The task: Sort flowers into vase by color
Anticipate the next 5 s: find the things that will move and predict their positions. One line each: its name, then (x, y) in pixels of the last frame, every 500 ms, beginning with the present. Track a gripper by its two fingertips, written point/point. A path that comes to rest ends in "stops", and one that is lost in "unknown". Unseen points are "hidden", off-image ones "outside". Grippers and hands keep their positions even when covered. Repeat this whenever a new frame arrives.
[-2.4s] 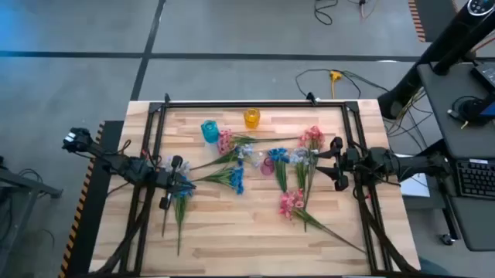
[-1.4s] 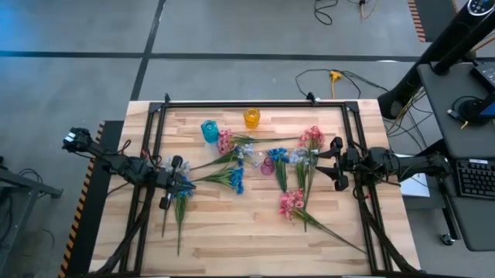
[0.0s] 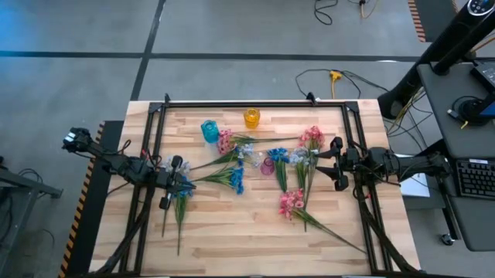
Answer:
robot's left gripper: (196, 188)/(196, 188) (196, 188)/(196, 188) (189, 178)/(189, 178) (189, 176)/(189, 176) (196, 174)/(196, 174) (204, 185)/(204, 185) (206, 202)/(206, 202) (192, 207)/(192, 207) (187, 208)/(187, 208) (181, 207)/(181, 207) (189, 208)/(189, 208)

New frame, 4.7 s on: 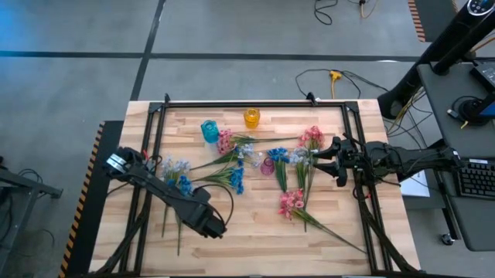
blue flower bunch: (181, 204) (181, 204) (181, 204) (181, 204) (181, 203) (180, 203) (180, 202) (180, 201) (187, 204) (194, 209) (216, 204)
robot's left gripper: (187, 209)/(187, 209) (186, 208)/(186, 208) (179, 207)/(186, 211) (176, 209)/(183, 212) (177, 209)/(185, 213) (178, 208)/(184, 210) (180, 207)/(184, 209) (179, 206)/(186, 208) (183, 208)/(184, 208) (185, 212)/(185, 212) (214, 205)/(214, 205)

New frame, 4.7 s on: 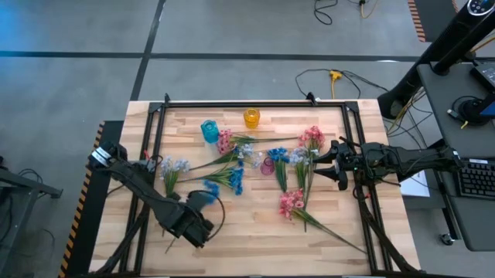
blue flower bunch: (196, 210) (226, 201) (254, 190) (259, 164) (259, 149) (263, 146) (263, 146) (275, 152) (280, 153) stops
robot's left gripper: (196, 214)/(196, 214) (225, 201)/(225, 201) (257, 187)/(257, 187) (262, 162)/(262, 162) (266, 150)/(266, 150) (266, 149)/(266, 149) (266, 149)/(267, 153) (265, 149)/(269, 157) (258, 152)/(263, 162) (234, 170)/(238, 180) (224, 180)/(227, 190)
robot's right gripper: (312, 172)/(311, 164) (312, 172)/(311, 164) (311, 170)/(310, 161) (311, 170)/(310, 161) (311, 169)/(310, 160) (311, 169)/(310, 160) (311, 169)/(310, 160) (311, 169)/(310, 160) (311, 170)/(310, 162) (311, 172)/(311, 166) (310, 186)/(310, 181)

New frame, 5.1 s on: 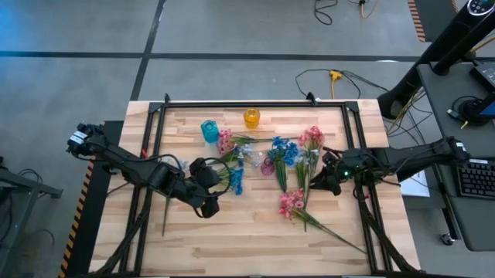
pink flower bunch: (306, 215) (306, 215) (306, 215) (306, 215) (306, 215) (306, 215) (306, 216) (306, 216) (306, 216) (293, 212) (272, 195)
robot's left gripper: (222, 180)/(225, 190) (213, 181)/(216, 191) (215, 190)/(219, 199) (215, 191)/(220, 200) (215, 192)/(219, 201) (209, 190)/(213, 199) (208, 194)/(211, 204) (208, 193)/(212, 203) (208, 193)/(213, 203) (206, 190)/(210, 200) (197, 181)/(201, 191)
robot's right gripper: (310, 189)/(311, 184) (317, 194)/(320, 188) (322, 206)/(325, 198) (321, 213)/(324, 204) (320, 212)/(323, 202) (318, 221)/(319, 207) (314, 225)/(316, 213) (313, 224)/(315, 217) (315, 222)/(315, 222) (307, 219)/(307, 218) (270, 208)/(270, 207)

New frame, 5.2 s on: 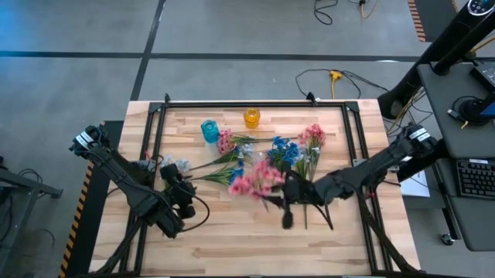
pink flower bunch: (261, 185) (253, 152) (235, 152) (223, 151) (231, 153) (239, 176) (232, 184) (232, 189) (238, 186) (236, 163) (214, 124)
robot's left gripper: (192, 176)/(195, 185) (187, 180)/(190, 189) (183, 179)/(187, 188) (190, 182)/(193, 191) (204, 234)/(203, 236) (220, 200)/(220, 201) (233, 180)/(235, 193) (242, 186)/(244, 198) (243, 183)/(243, 184) (244, 159)/(244, 159) (214, 133)/(214, 133)
robot's right gripper: (256, 193)/(256, 192) (241, 158)/(241, 157) (216, 153)/(217, 152) (215, 147)/(215, 146) (227, 155)/(227, 153) (235, 176)/(236, 174) (229, 181)/(230, 179) (229, 186)/(229, 184) (231, 181)/(231, 174) (242, 165)/(245, 149) (246, 163)/(249, 146)

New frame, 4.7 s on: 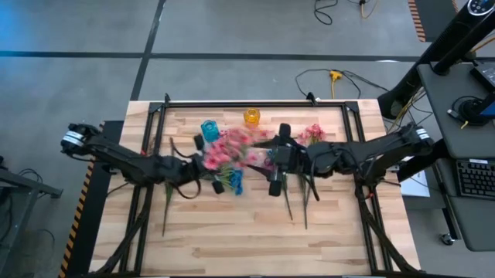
pink flower bunch: (230, 152) (203, 105) (197, 85) (203, 82) (211, 92) (219, 105) (220, 112) stops
robot's left gripper: (235, 152)/(235, 152) (209, 120)/(209, 120) (206, 106)/(206, 106) (207, 108)/(207, 108) (207, 111)/(209, 112) (206, 115)/(210, 118) (197, 121)/(201, 124) (200, 134)/(203, 139) (198, 150)/(200, 156) (200, 172)/(201, 178) (199, 196)/(199, 203)
robot's right gripper: (247, 163)/(250, 146) (242, 158)/(246, 141) (242, 151)/(246, 135) (242, 152)/(247, 136) (243, 153)/(247, 136) (243, 154)/(248, 136) (248, 152)/(253, 135) (262, 146)/(268, 130) (289, 149)/(297, 138) (303, 187)/(310, 179) (302, 201)/(310, 191)

